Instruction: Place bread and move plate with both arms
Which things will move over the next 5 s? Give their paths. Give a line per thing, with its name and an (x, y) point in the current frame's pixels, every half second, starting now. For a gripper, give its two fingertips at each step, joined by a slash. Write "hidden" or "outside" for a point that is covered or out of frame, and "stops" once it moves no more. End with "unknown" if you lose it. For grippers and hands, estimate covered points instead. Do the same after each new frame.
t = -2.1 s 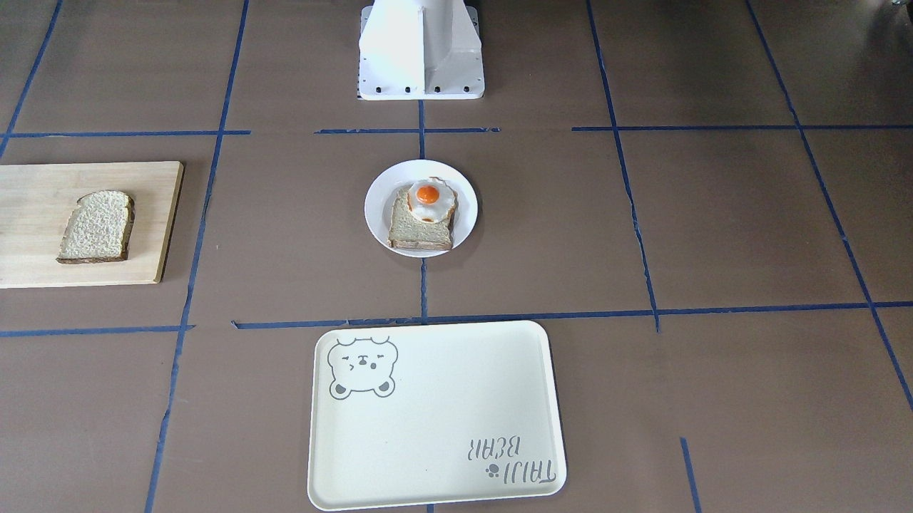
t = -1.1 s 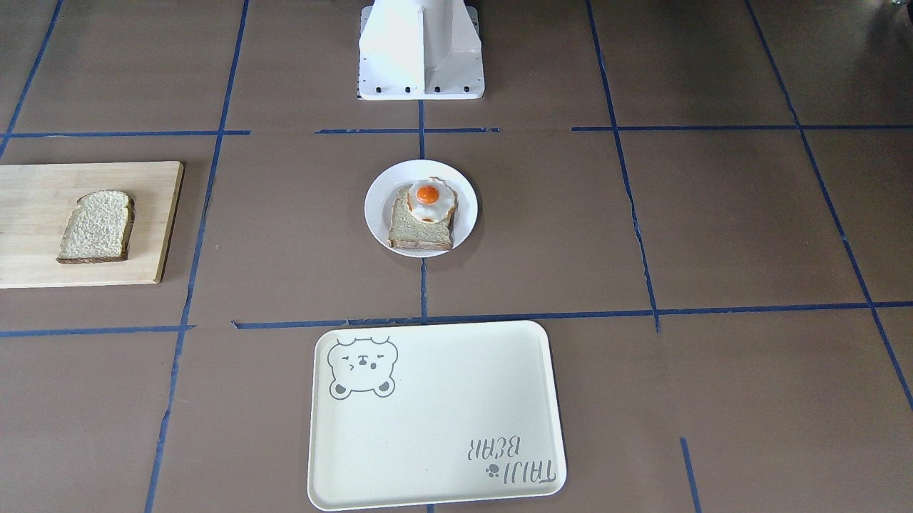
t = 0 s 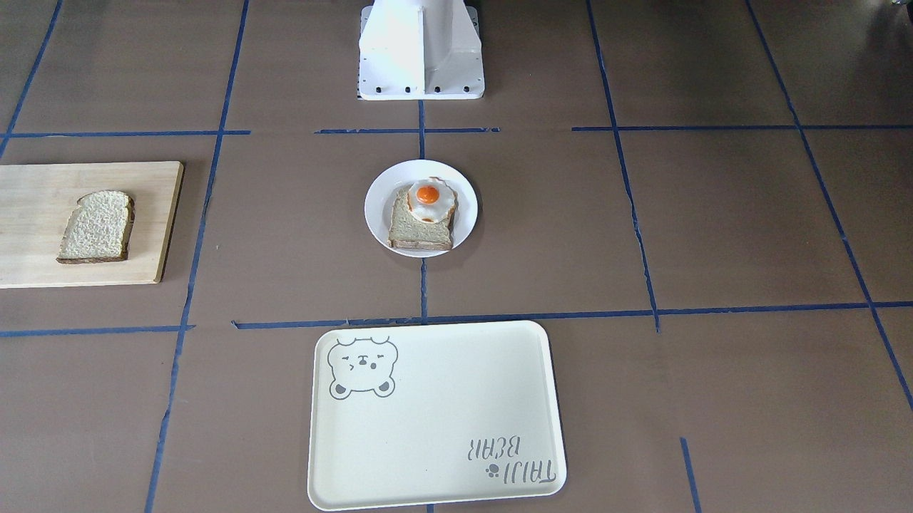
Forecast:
robot's right gripper: outside outside (67, 237)/(19, 238) (88, 233)/(42, 232) (82, 232)/(41, 231) (81, 233)/(48, 232) (78, 232)/(55, 231) (80, 231)/(60, 230) (80, 230)/(61, 230) (72, 230)/(69, 230) (70, 230)/(68, 230)

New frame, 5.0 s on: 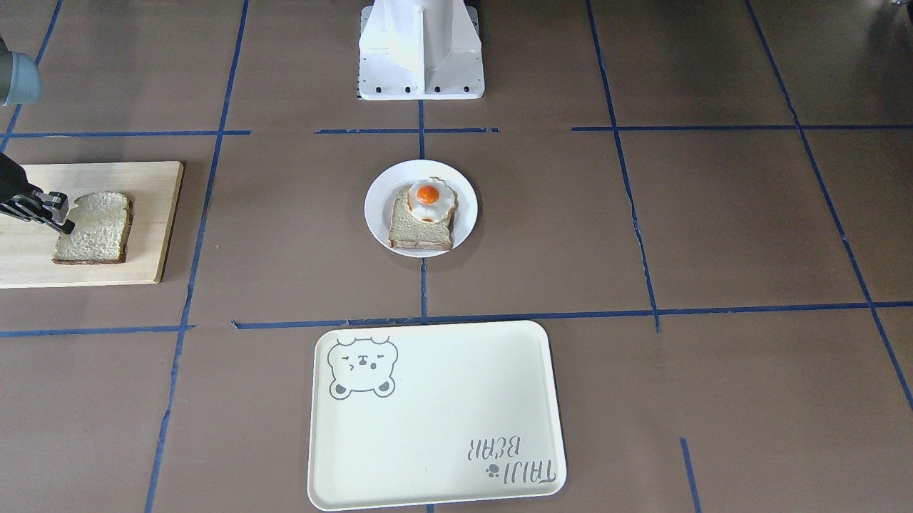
plain bread slice: (93, 228) (88, 229) (184, 221) (294, 211) (355, 206) (389, 203) (420, 201) stops
robot's left gripper: outside outside outside outside outside outside outside outside outside outside/(901, 210) (853, 241)/(815, 233)
robot's right gripper: (69, 230)/(67, 230) (58, 225)/(56, 226) (138, 236)/(136, 236) (305, 203)/(304, 204) (401, 182)/(399, 182) (403, 190)/(402, 190) (398, 198)/(396, 199) (407, 195)/(394, 198) (406, 194)/(365, 204) (339, 220)/(288, 225) (218, 244)/(152, 249)

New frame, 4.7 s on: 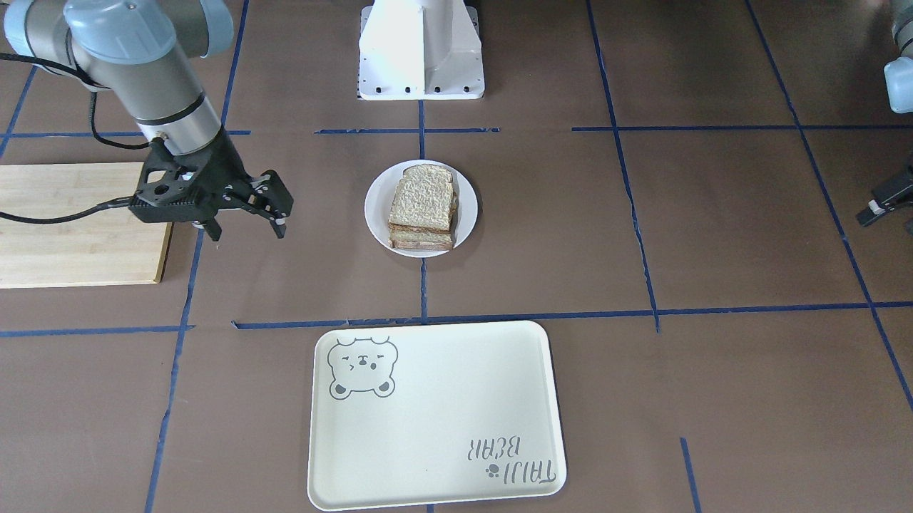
robot's left gripper: (911, 231)/(867, 223) (797, 244)/(764, 236) (678, 234)/(655, 225) (553, 207)/(536, 199) (507, 201)/(496, 198) (487, 208)/(477, 206) (476, 203)/(466, 201) (466, 201)/(456, 200) (462, 203)/(452, 202) (458, 202)/(450, 201) (450, 196)/(448, 195)
robot's right gripper: (285, 232)/(226, 236) (144, 248)/(69, 257) (38, 243)/outside (5, 227)/outside (2, 224)/outside (3, 224)/outside (2, 224)/outside outside outside stops

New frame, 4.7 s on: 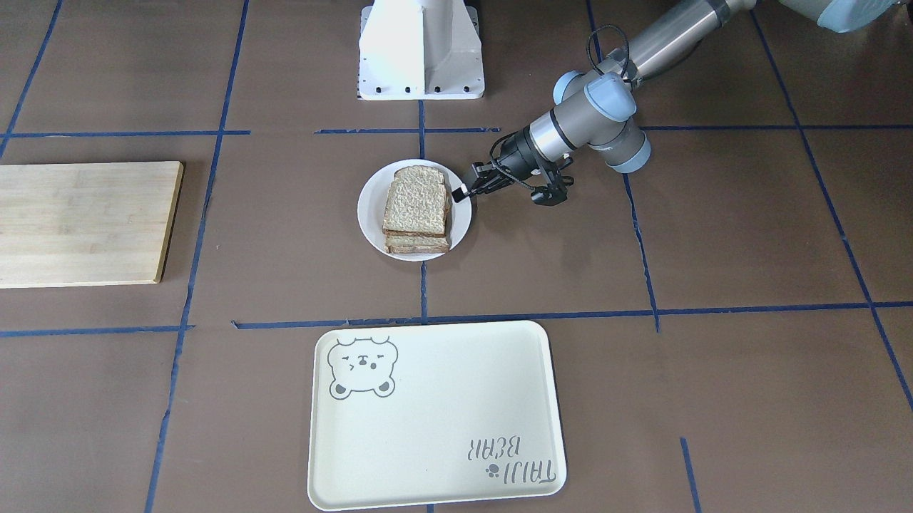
plain bread slice: (415, 201) (410, 217) (404, 233) (404, 272) (423, 393) (430, 409) (434, 417) stops
white round plate: (415, 209) (409, 224) (403, 239) (404, 277) (429, 392) (436, 408) (441, 418) stops
bread slice with egg topping: (418, 221) (414, 237) (411, 253) (414, 291) (441, 406) (446, 420) (450, 429) stops
robot's left gripper: (454, 200)/(451, 200) (442, 184)/(441, 184) (439, 193)/(438, 193) (439, 253)/(438, 254) (450, 343)/(450, 344) (457, 371)/(455, 372) (478, 359)/(471, 371) (588, 336)/(574, 357) (763, 317)/(740, 334) outside/(874, 300) outside

